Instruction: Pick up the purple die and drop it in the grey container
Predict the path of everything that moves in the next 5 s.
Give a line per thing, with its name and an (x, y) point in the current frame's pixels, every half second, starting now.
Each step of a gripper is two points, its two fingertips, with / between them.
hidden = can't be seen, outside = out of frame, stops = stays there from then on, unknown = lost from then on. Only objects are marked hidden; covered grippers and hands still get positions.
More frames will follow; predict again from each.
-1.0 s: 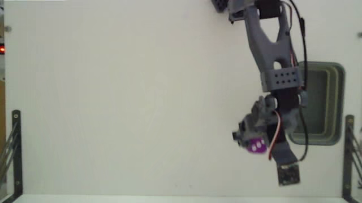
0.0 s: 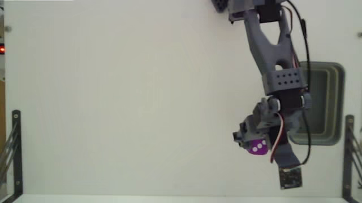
purple die: (258, 146) (265, 144) (285, 139) (302, 133) (316, 125) (321, 122) (324, 121) (324, 121) (321, 108) (317, 86) (316, 81)
gripper: (266, 139)/(262, 117) (274, 138)/(269, 116) (292, 131)/(284, 111) (307, 125)/(297, 105) (320, 116)/(308, 97) (327, 112)/(314, 93) (329, 110)/(315, 92) (329, 110)/(315, 92) (331, 109)/(300, 70) stops

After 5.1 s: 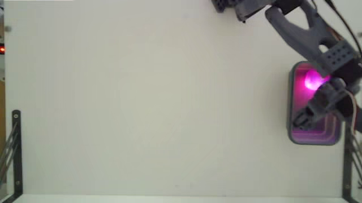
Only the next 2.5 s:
gripper: (331, 108)/(298, 67) (323, 109)/(293, 65) (304, 108)/(280, 62) (280, 102)/(264, 54) (260, 92)/(252, 45) (247, 85)/(245, 39)

